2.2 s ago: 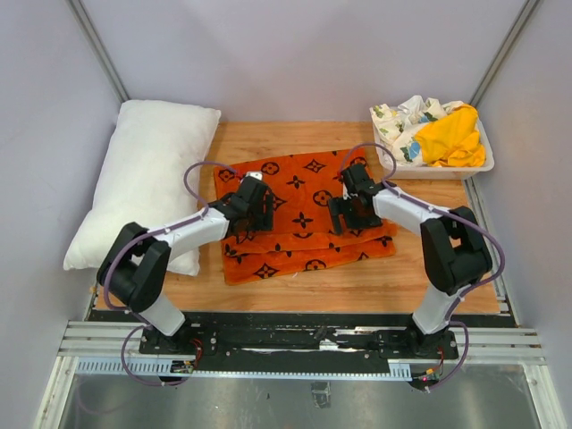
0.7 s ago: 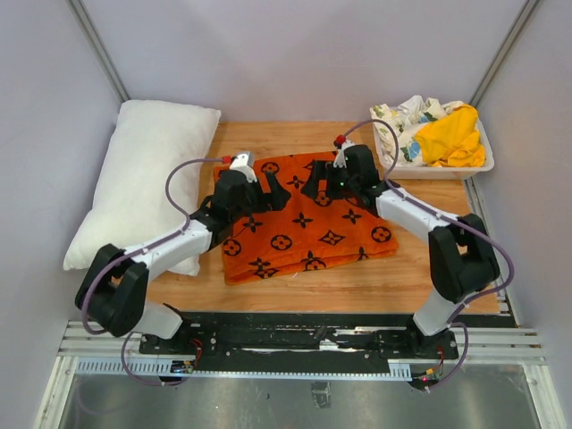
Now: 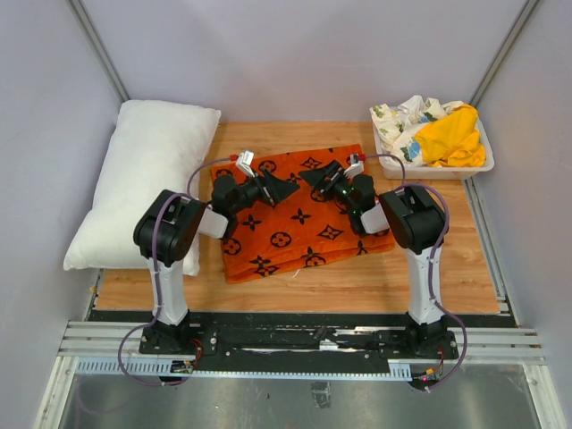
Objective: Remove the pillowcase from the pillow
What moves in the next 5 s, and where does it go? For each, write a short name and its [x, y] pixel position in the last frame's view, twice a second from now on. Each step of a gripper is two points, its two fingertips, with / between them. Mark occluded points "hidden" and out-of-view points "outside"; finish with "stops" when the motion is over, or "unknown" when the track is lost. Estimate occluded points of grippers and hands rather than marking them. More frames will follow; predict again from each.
robot's left gripper: [287, 185]/[299, 185] [288, 185]/[300, 183] [256, 189]/[274, 179] [230, 196]/[250, 182] [209, 153]/[232, 143] [208, 179]/[224, 172] [205, 174]/[215, 170] [211, 173]/[221, 168] [215, 172]/[215, 172] [207, 168]/[208, 168] [206, 168]/[206, 168]
robot's right gripper: [300, 173]/[310, 182] [296, 160]/[305, 170] [312, 168]/[320, 181] [332, 174]/[342, 187] [313, 148]/[334, 153] [319, 162]/[343, 165] [319, 162]/[345, 165] [322, 163]/[347, 166] [322, 138]/[350, 137] [343, 139]/[360, 138] [346, 147]/[359, 146]

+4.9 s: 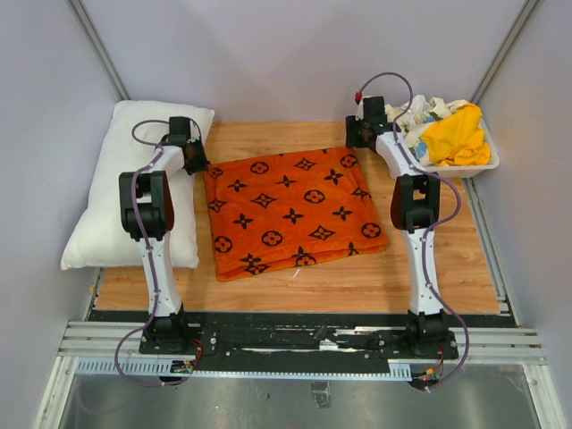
orange patterned pillowcase: [294, 213] [294, 213] [290, 210] [297, 190] [300, 182] [303, 193] [305, 203] [306, 208] [307, 209] stops
robot's left gripper: [206, 168]/[207, 168] [206, 168]/[206, 168] [206, 164]/[206, 164] [209, 150]/[209, 149] [213, 138]/[214, 138] [215, 160]/[215, 160] [213, 192]/[214, 191] [222, 213]/[223, 213] [211, 219]/[235, 210] [245, 161]/[247, 161] [255, 215]/[255, 215]
robot's right gripper: [347, 145]/[360, 145] [347, 151]/[355, 150] [350, 152]/[351, 152] [363, 120]/[364, 120] [371, 122]/[372, 122] [384, 144]/[385, 145] [388, 179]/[389, 179] [391, 196]/[392, 196] [386, 209]/[399, 225] [361, 159]/[362, 159] [342, 217]/[343, 217]

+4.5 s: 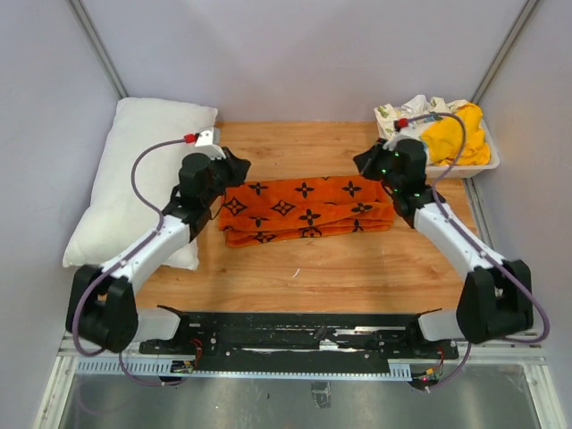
robot's left gripper: [248, 162]/[249, 162] [254, 217]/[254, 217] [255, 206]/[255, 206] [292, 221]/[292, 221] [276, 224]/[276, 224] [264, 223]/[264, 223] [266, 188]/[270, 188] [295, 203]/[295, 203] [255, 198]/[255, 198] [228, 176]/[232, 174] [222, 203]/[239, 196]
robot's right gripper: [356, 158]/[357, 158] [344, 218]/[344, 218] [355, 192]/[359, 194] [310, 217]/[315, 218] [356, 200]/[361, 205] [383, 198]/[394, 211] [366, 179]/[380, 184] [318, 199]/[325, 200] [350, 195]/[357, 199] [380, 186]/[392, 196] [384, 187]/[401, 199]

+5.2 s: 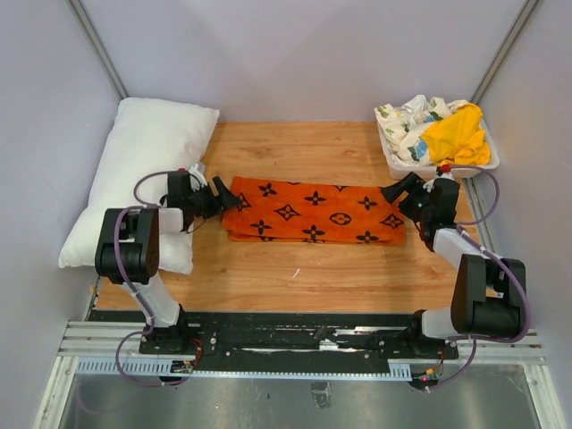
orange patterned pillowcase: [314, 211] [314, 211] [315, 212] [290, 207] [278, 201] [304, 196] [311, 199] [310, 205] stops
robot's left gripper: [225, 209]/[241, 201] [232, 219]/[245, 212] [244, 220]/[247, 218] [221, 188]/[222, 187] [245, 176]/[246, 176] [306, 188]/[307, 189] [321, 198]/[322, 199] [326, 215]/[327, 216] [329, 221]/[330, 221] [328, 217]/[344, 238] [316, 168]/[340, 183]
robot's right gripper: [383, 190]/[399, 202] [379, 192]/[396, 204] [378, 192]/[394, 205] [375, 193]/[391, 206] [370, 193]/[386, 206] [367, 198]/[384, 211] [365, 204]/[379, 216] [359, 210]/[370, 219] [346, 216]/[350, 219] [344, 215]/[348, 218] [351, 210]/[357, 214]

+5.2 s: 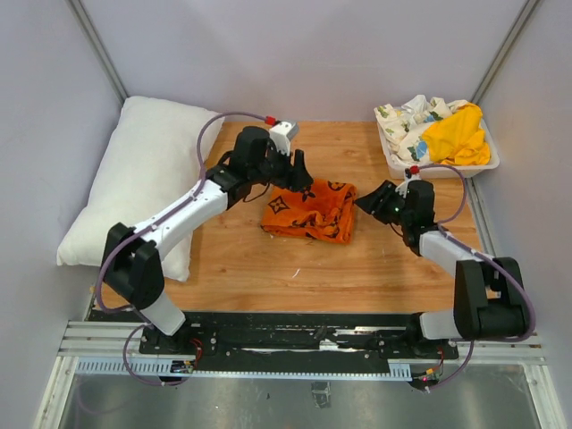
robot's left gripper: [299, 174]/[314, 180] [312, 194]/[321, 197] [325, 212]/[333, 215] [337, 226]/[347, 230] [321, 203]/[340, 219] [332, 210]/[348, 224] [334, 220]/[345, 230] [342, 222]/[344, 223] [349, 215]/[351, 217] [347, 215]/[360, 226] [347, 218]/[362, 230]
robot's right gripper: [356, 201]/[365, 206] [338, 179]/[352, 181] [346, 197]/[353, 198] stops

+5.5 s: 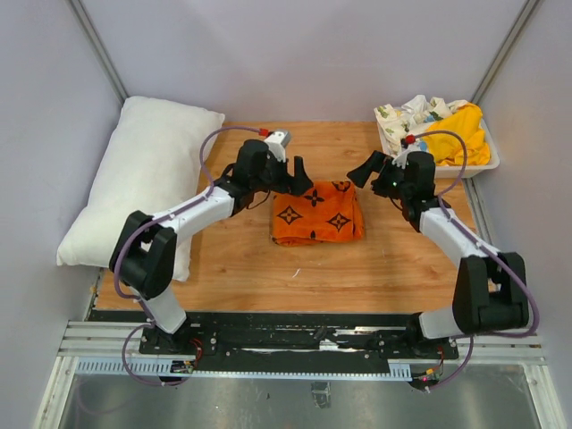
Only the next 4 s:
orange patterned pillowcase: [317, 214] [318, 211] [317, 209] [307, 206] stops
robot's left gripper: [292, 178]/[314, 184] [305, 188]/[312, 191] [289, 197]/[296, 196] [273, 175]/[290, 174] [292, 178]/[302, 179] [267, 176]/[279, 173] [272, 170]/[283, 170] [289, 215]/[297, 215] [281, 219]/[291, 220]
robot's right gripper: [348, 174]/[370, 182] [313, 191]/[329, 200] [327, 185]/[335, 196] [329, 168]/[347, 174] [301, 172]/[316, 182] [320, 166]/[333, 177] [324, 158]/[341, 165] [307, 208]/[325, 214] [326, 205]/[343, 214]

